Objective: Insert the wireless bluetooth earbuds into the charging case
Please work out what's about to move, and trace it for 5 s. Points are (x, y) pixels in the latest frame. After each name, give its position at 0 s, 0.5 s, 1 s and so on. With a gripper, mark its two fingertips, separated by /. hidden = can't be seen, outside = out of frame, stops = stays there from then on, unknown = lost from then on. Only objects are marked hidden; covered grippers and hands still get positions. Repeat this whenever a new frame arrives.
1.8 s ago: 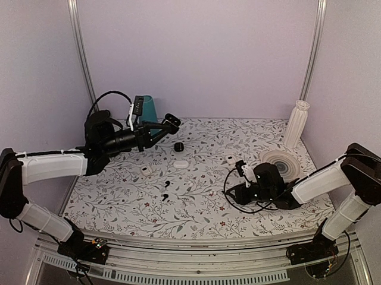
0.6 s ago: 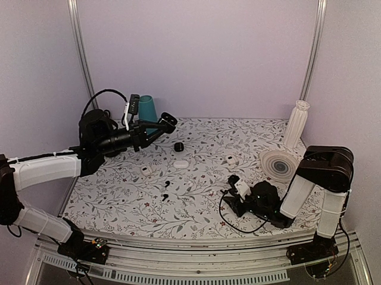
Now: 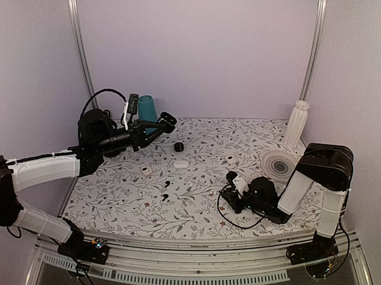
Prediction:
black charging case: (167, 122) (166, 121) (166, 121) (166, 121) (168, 124) (174, 130) (181, 138) (188, 144) (193, 150) (194, 151) (196, 152)
black earbud: (223, 192) (222, 192) (222, 192) (220, 192) (221, 192) (222, 185) (220, 175) (216, 164) (210, 155) (207, 156) (205, 158)
robot's left gripper: (164, 126)/(165, 127) (163, 125)/(164, 126) (163, 125)/(164, 126) (163, 125)/(164, 126) (165, 128)/(167, 130) (172, 131)/(174, 133) (179, 141)/(180, 144) (187, 145)/(189, 149) (188, 154)/(189, 159) (190, 153)/(191, 159) (191, 156)/(192, 162)
robot's right gripper: (223, 194)/(228, 190) (222, 192)/(226, 188) (221, 195)/(225, 191) (221, 193)/(223, 191) (223, 193)/(225, 191) (227, 189)/(230, 187) (222, 175)/(224, 174) (219, 163)/(221, 161) (215, 157)/(216, 156) (209, 158)/(210, 157) (208, 159)/(209, 158)

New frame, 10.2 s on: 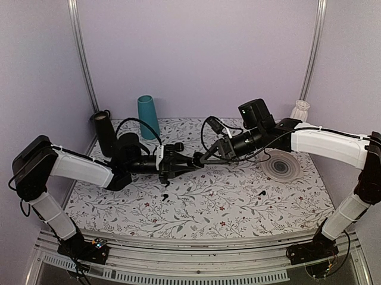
black charging case: (199, 160) (201, 165) (205, 174) (208, 179) (211, 181) (215, 178) (217, 171) (217, 169) (217, 166) (217, 166) (216, 163)
robot's left gripper: (195, 163)/(195, 169) (196, 167)/(197, 173) (201, 175)/(201, 181) (204, 181)/(205, 187) (208, 183)/(209, 188) (211, 182)/(212, 187) (214, 172)/(216, 177) (214, 168)/(216, 174) stops
robot's right gripper: (201, 161)/(203, 162) (201, 165)/(203, 166) (204, 174)/(206, 176) (206, 179)/(208, 181) (209, 181)/(211, 183) (210, 181)/(214, 184) (207, 181)/(212, 185) (208, 174)/(216, 180) (213, 162)/(220, 167) stops

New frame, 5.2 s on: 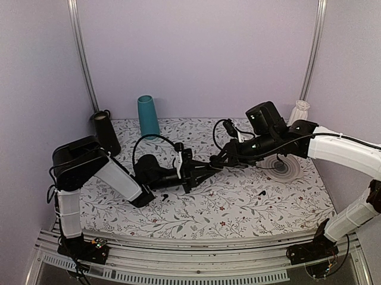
black charging case: (216, 163) (217, 163) (217, 167) (215, 165) (213, 164) (211, 162) (211, 160) (210, 157) (207, 153) (203, 156) (198, 156)
robot's left gripper: (212, 166)/(214, 171) (213, 167)/(214, 172) (213, 171)/(214, 176) (210, 167)/(211, 172) (210, 168)/(210, 172) (208, 165)/(208, 170) (208, 164)/(207, 169) (207, 161)/(207, 165) (205, 158)/(206, 163) (204, 160)/(204, 165) (194, 156)/(193, 163)
robot's right gripper: (214, 163)/(218, 164) (214, 163)/(217, 164) (214, 165)/(216, 165) (211, 161)/(213, 160) (210, 162)/(213, 161) (210, 164)/(214, 162) (210, 163)/(215, 161) (207, 159)/(214, 158) (208, 153)/(214, 154) (214, 148)/(220, 148) (221, 151)/(225, 148)

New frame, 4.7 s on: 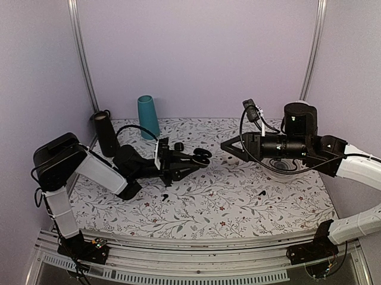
black charging case: (201, 157) (195, 155) (197, 154) (200, 150) (199, 148) (199, 147) (199, 146) (200, 145) stops
black earbud: (203, 160) (198, 159) (200, 157) (203, 153) (202, 151) (202, 150) (202, 149) (202, 148) hidden hidden hidden
robot's left gripper: (198, 160)/(198, 166) (192, 158)/(192, 165) (194, 155)/(195, 162) (196, 153)/(198, 159) (196, 151)/(197, 157) (196, 150)/(198, 156) (196, 149)/(198, 155) (196, 149)/(198, 155) (197, 148)/(198, 154) stops
robot's right gripper: (221, 146)/(226, 145) (220, 150)/(223, 146) (213, 157)/(216, 153) (209, 151)/(213, 148) (210, 150)/(214, 148) (208, 150)/(213, 149) (208, 150)/(213, 150) (207, 151)/(212, 150) (204, 149)/(209, 148) (202, 148)/(207, 147) (198, 145)/(203, 144)

